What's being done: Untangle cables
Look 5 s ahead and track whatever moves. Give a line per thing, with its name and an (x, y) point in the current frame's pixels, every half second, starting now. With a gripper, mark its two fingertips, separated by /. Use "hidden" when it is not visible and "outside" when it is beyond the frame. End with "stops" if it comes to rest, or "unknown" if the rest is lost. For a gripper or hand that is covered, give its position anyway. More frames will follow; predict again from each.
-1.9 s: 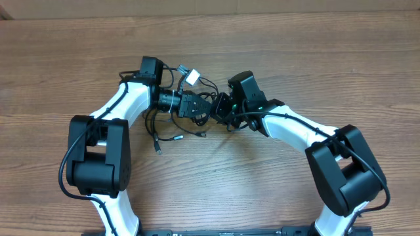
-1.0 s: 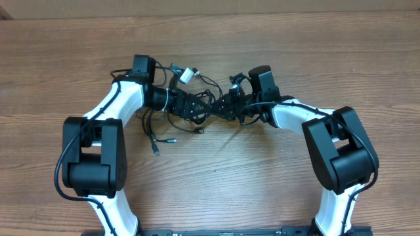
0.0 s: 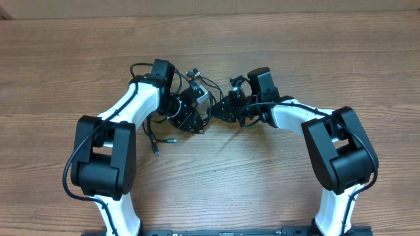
tangled black cables: (184, 112) (184, 112) (185, 110) (187, 110) (187, 110) (189, 111) (195, 109) (197, 115) (198, 124) stops
robot's left gripper: (194, 116)/(202, 125) (197, 115)/(201, 120) (199, 116)/(199, 116) (199, 119)/(199, 119) (201, 118)/(201, 118) (201, 118)/(201, 118) (184, 82)/(184, 82) (174, 96)/(175, 96) (195, 115)/(201, 116) (214, 130)/(223, 135) (210, 135)/(222, 144)
robot's right gripper: (209, 113)/(209, 113) (210, 112)/(210, 112) (206, 110)/(212, 116) (221, 100)/(227, 110) (216, 111)/(222, 117) (224, 118)/(224, 118) (229, 116)/(229, 116) (232, 117)/(232, 117) (229, 124)/(229, 124) stops

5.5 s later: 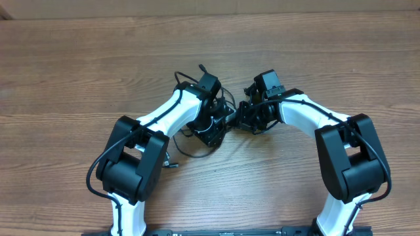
tangled black cables: (199, 125) (198, 127) (197, 128) (197, 128) (197, 128) (197, 126) (195, 124) (190, 124) (192, 122) (197, 118) (201, 115)
robot's left gripper: (211, 140)/(219, 146) (216, 146)/(216, 146) (211, 146)/(213, 147) (211, 146)/(220, 154) (215, 148)/(218, 150) (216, 140)/(216, 140) (206, 120)/(206, 120) (196, 117)/(196, 117) (185, 87)/(185, 87) (157, 81)/(160, 82) (196, 103)/(205, 108)
robot's right gripper: (231, 124)/(233, 125) (233, 125)/(237, 127) (229, 116)/(249, 124) (246, 120)/(271, 130) (257, 129)/(284, 138) (255, 127)/(283, 137) (235, 116)/(256, 124) (219, 114)/(235, 117) (230, 112)/(239, 113) (235, 112)/(250, 115) (239, 120)/(261, 123)

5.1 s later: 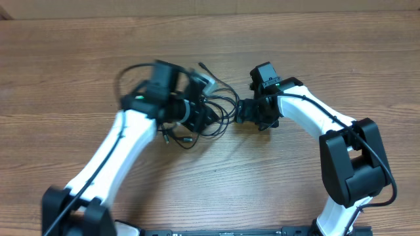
tangled black cables: (202, 114) (202, 116) (202, 117) (196, 117) (191, 117) (195, 120) (206, 117) (215, 105) (230, 108) stops
robot's left gripper: (205, 110)/(216, 118) (214, 127)/(224, 138) (218, 133)/(223, 139) (210, 135)/(210, 135) (204, 129)/(204, 129) (206, 129)/(206, 129) (210, 125)/(210, 125) (172, 89)/(172, 90) (126, 84)/(127, 84) (137, 97)/(146, 96) (176, 99)/(191, 101)
robot's right gripper: (237, 120)/(259, 122) (232, 116)/(256, 118) (235, 115)/(259, 116) (230, 108)/(252, 110) (218, 110)/(240, 110) (227, 125)/(253, 124) (240, 125)/(266, 124) (258, 119)/(284, 122) (276, 114)/(302, 121) (265, 116)/(293, 123) (250, 126)/(278, 131)

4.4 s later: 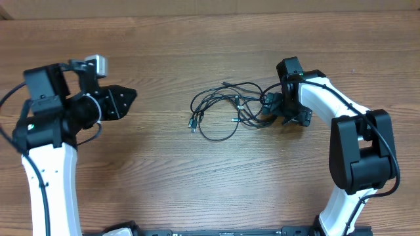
tangled black cables: (228, 108) (228, 109) (227, 110) (227, 111) (203, 106) (191, 111) (183, 118) (184, 126) (184, 132) (182, 134) (179, 136)
robot's left gripper: (130, 94)/(137, 93) (168, 100)/(183, 101) (196, 91)/(213, 97) (198, 109)/(198, 109) (184, 74)/(184, 74) (175, 72)/(175, 72) (175, 78)/(176, 78) (177, 90)/(177, 90) (178, 96)/(178, 96) (184, 95)/(184, 95) (169, 104)/(179, 106)
robot's right gripper: (267, 114)/(295, 122) (254, 124)/(282, 130) (243, 129)/(270, 133) (243, 126)/(264, 133) (244, 116)/(266, 124) (228, 117)/(253, 121) (212, 119)/(236, 122) (227, 116)/(254, 120) (226, 115)/(251, 120) (229, 116)/(254, 121) (233, 114)/(259, 121)

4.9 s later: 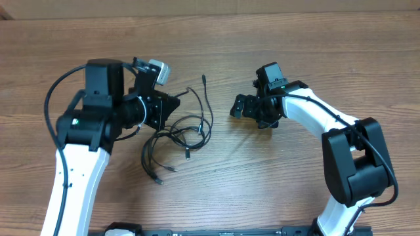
tangled black cables: (180, 136) (178, 136) (176, 137) (175, 138) (175, 138) (175, 138) (174, 139) (172, 140) (171, 141) (170, 142) (180, 139)
robot's left gripper: (177, 102)/(178, 102) (162, 118)/(177, 119) (125, 122)/(158, 120) (168, 96)/(170, 96) (200, 130)/(201, 130) (204, 140)/(210, 141) (198, 139)/(206, 140) (159, 130)/(176, 129) (143, 135)/(163, 131) (147, 145)/(167, 142) (148, 148)/(168, 145)
robot's right gripper: (233, 114)/(258, 121) (233, 113)/(259, 121) (234, 113)/(259, 120) (234, 113)/(259, 120) (234, 113)/(259, 120) (234, 113)/(259, 120) (233, 114)/(259, 120) (209, 137)/(235, 136) (201, 141)/(229, 136) (200, 140)/(228, 132) (215, 139)/(243, 134)

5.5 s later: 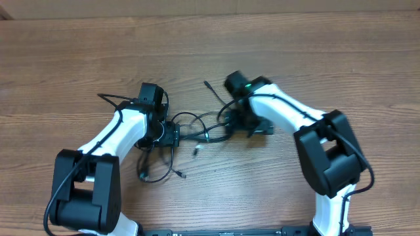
tangled black cables: (192, 135) (205, 133) (205, 133) (205, 134) (205, 134) (204, 134) (204, 135) (204, 136) (205, 136) (208, 134) (214, 125)
robot's left gripper: (156, 143)/(177, 142) (146, 140)/(173, 137) (105, 151)/(134, 138) (127, 131)/(155, 122) (173, 102)/(183, 100) (184, 120)/(200, 120) (190, 128)/(207, 127) (192, 129)/(211, 131) (195, 141)/(204, 142) (190, 130)/(191, 130) (199, 111)/(201, 112)
robot's right gripper: (235, 133)/(264, 134) (253, 126)/(282, 126) (266, 117)/(295, 119) (260, 119)/(289, 123) (250, 122)/(279, 125) (246, 133)/(274, 131) (244, 136)/(271, 134) stops

